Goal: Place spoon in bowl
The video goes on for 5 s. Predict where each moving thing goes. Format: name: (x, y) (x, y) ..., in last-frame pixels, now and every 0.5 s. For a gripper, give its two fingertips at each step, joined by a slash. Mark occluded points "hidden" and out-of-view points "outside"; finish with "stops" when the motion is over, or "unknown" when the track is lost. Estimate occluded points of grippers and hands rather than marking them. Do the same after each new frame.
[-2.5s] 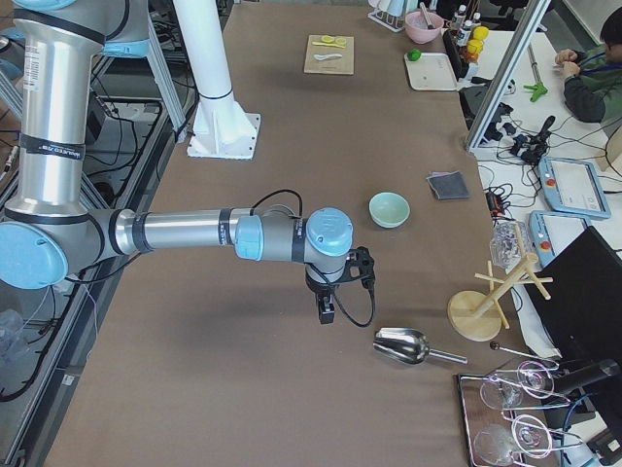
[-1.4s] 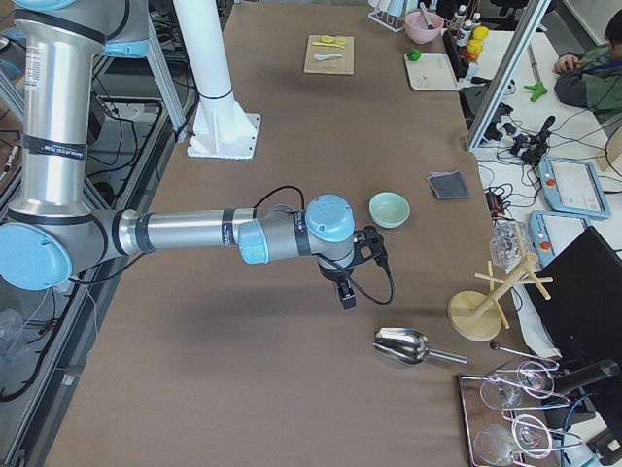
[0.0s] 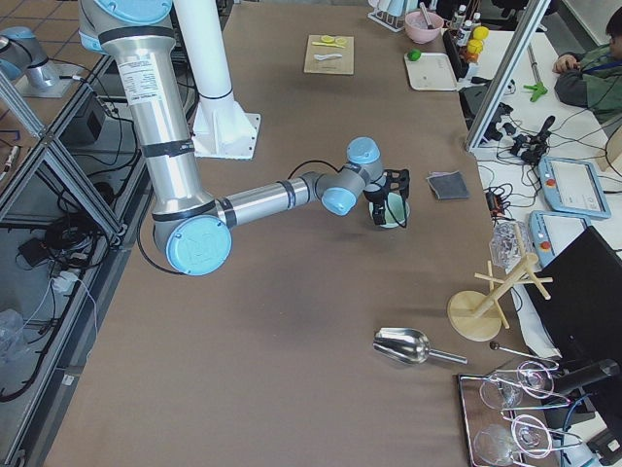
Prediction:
mint green bowl: (389, 209) (390, 210) (375, 185) (358, 157) (342, 129) stops
robot's left gripper: outside/(365, 1) outside/(365, 1) outside/(364, 1) outside/(364, 1) outside/(364, 2) outside/(364, 4) (349, 25)/(349, 28) (338, 44)/(340, 49) (334, 53)/(337, 57) (334, 56)/(335, 60) (336, 58)/(337, 59)
robot's right gripper: (384, 201)/(383, 223) (383, 215)/(381, 230) (383, 206)/(383, 207) (366, 155)/(365, 156) (334, 136)/(334, 136) (341, 128)/(337, 135) (371, 128)/(365, 146) (382, 160)/(382, 183) (383, 186)/(385, 212) (381, 193)/(383, 220) (377, 194)/(379, 221)

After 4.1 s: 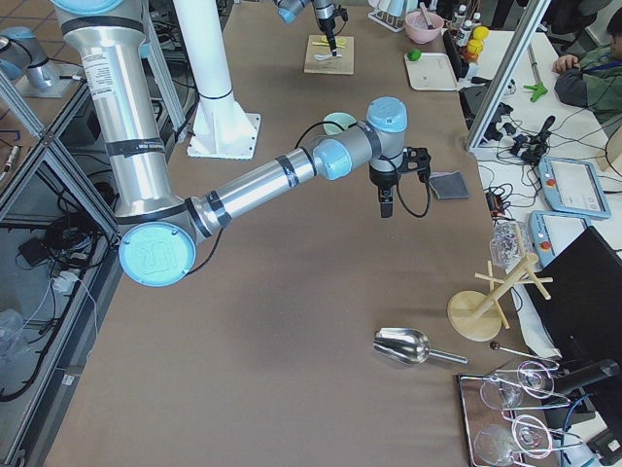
white spoon: (327, 56) (330, 58) (333, 59) (338, 73) (346, 99) (347, 112) (346, 122) stops
robot's left gripper: (334, 53)/(336, 58) (334, 56)/(335, 60) (338, 58)/(338, 60) (353, 69)/(354, 70) (357, 99)/(359, 100) (352, 114)/(356, 116) (347, 104)/(355, 110) (349, 51)/(351, 63) outside/(352, 10) outside outside
robot's right gripper: (382, 189)/(385, 216) (380, 193)/(382, 220) (376, 196)/(377, 223) (360, 222)/(361, 250) (346, 248)/(346, 278) (344, 251)/(344, 281) (343, 252)/(343, 282) (334, 266)/(331, 296) (327, 286)/(325, 318) (322, 299)/(321, 334) (319, 305)/(317, 341)

